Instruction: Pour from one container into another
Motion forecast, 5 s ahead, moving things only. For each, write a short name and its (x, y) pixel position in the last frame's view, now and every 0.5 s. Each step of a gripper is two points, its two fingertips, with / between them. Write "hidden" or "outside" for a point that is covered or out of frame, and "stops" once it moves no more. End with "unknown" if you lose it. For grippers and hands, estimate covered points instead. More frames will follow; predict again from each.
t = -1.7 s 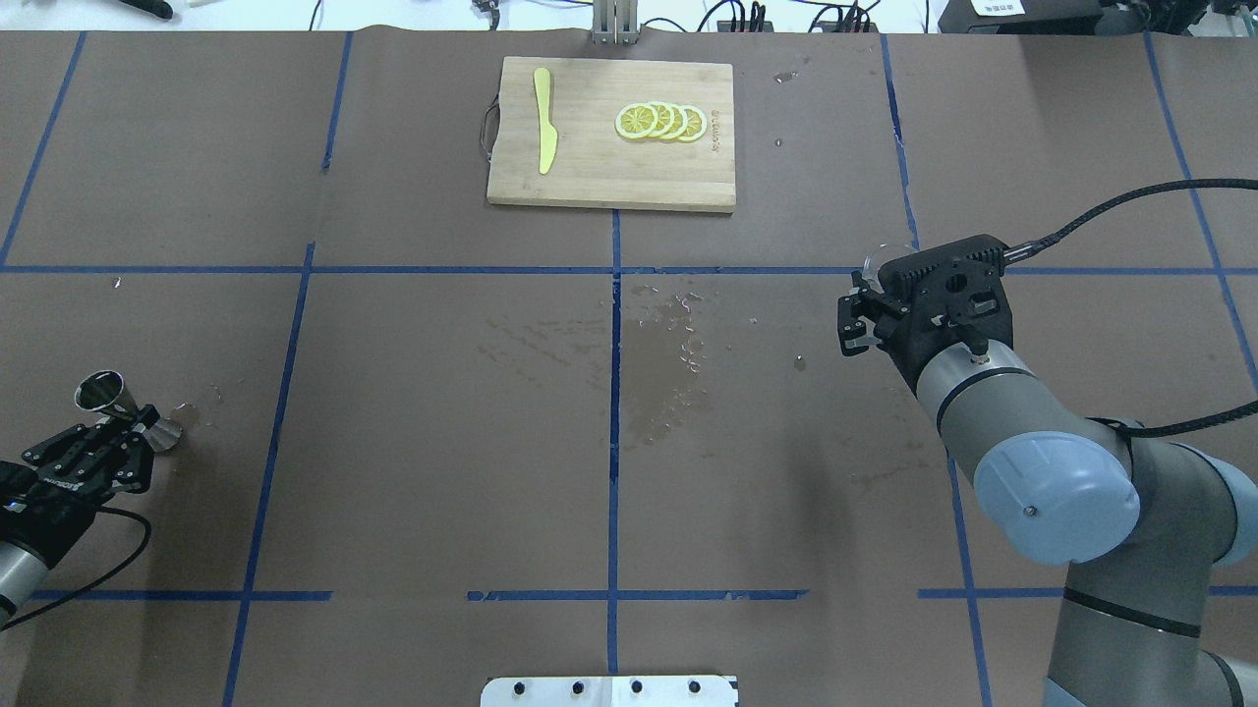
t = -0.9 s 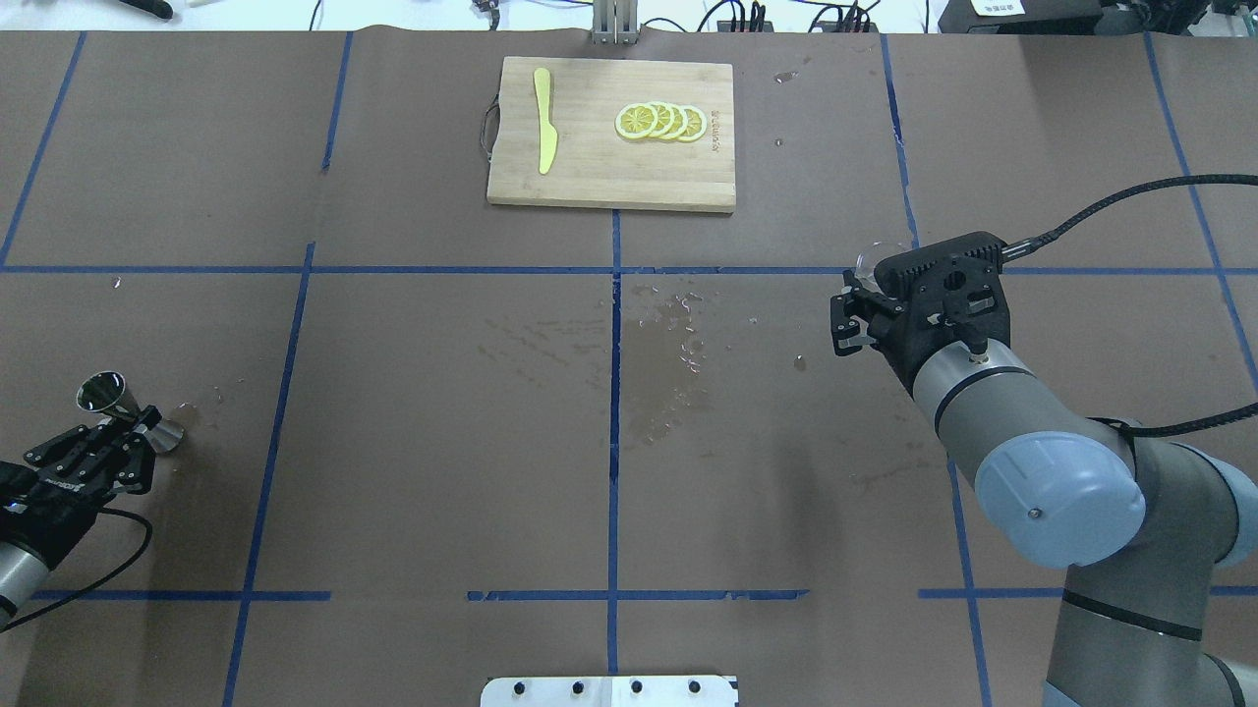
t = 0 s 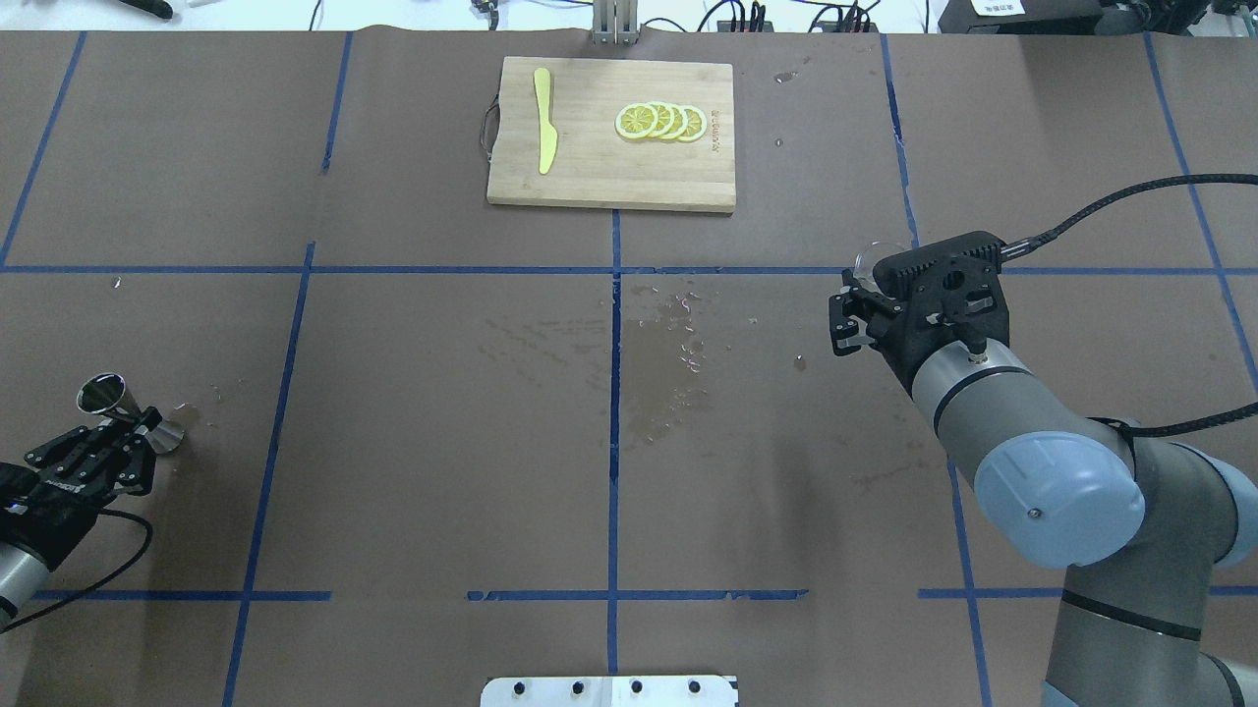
small clear glass beaker: (875, 269) (873, 269) (870, 267) (867, 265) (865, 265) (866, 266) (877, 271) (916, 285) (964, 301) (976, 332) (971, 370)
robot's left gripper: (137, 408)/(153, 411) (140, 411)/(155, 414) (138, 412)/(159, 416) (133, 412)/(164, 418) (126, 425)/(177, 438) (77, 453)/(129, 472) outside/(39, 522) outside outside outside outside
robot's right gripper: (849, 274)/(896, 260) (848, 274)/(895, 260) (843, 272)/(891, 258) (841, 270)/(888, 256) (837, 272)/(885, 258) (837, 272)/(885, 258) (848, 276)/(895, 262) (880, 286)/(927, 272) (933, 304)/(979, 294) (949, 327)/(993, 326) (936, 353)/(977, 353)

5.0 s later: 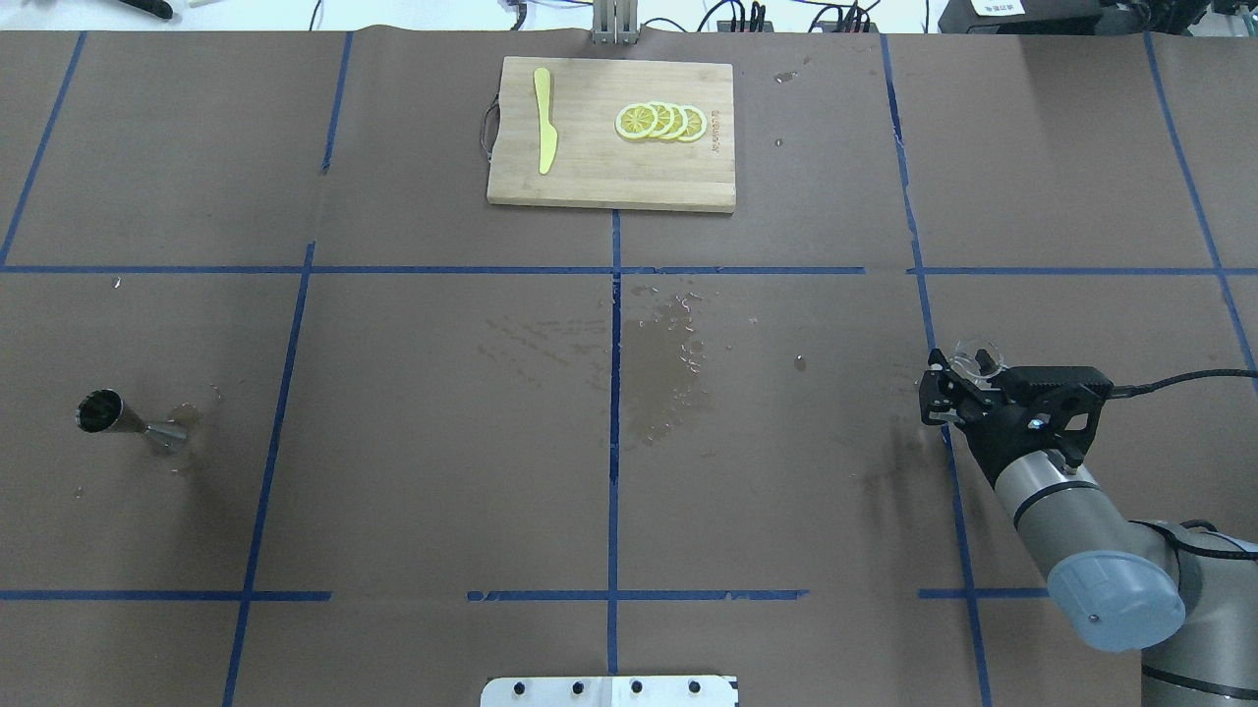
small clear glass beaker: (971, 371) (980, 383) (979, 393) (974, 400) (972, 404) stops
robot's right gripper: (936, 353)/(977, 353) (945, 368)/(983, 368) (941, 377)/(979, 376) (937, 386)/(975, 385) (939, 388)/(977, 387) (939, 390)/(977, 388) (920, 401)/(990, 398) (949, 437)/(1020, 430) (1014, 462)/(1086, 449) (1153, 386)/(1221, 369) outside

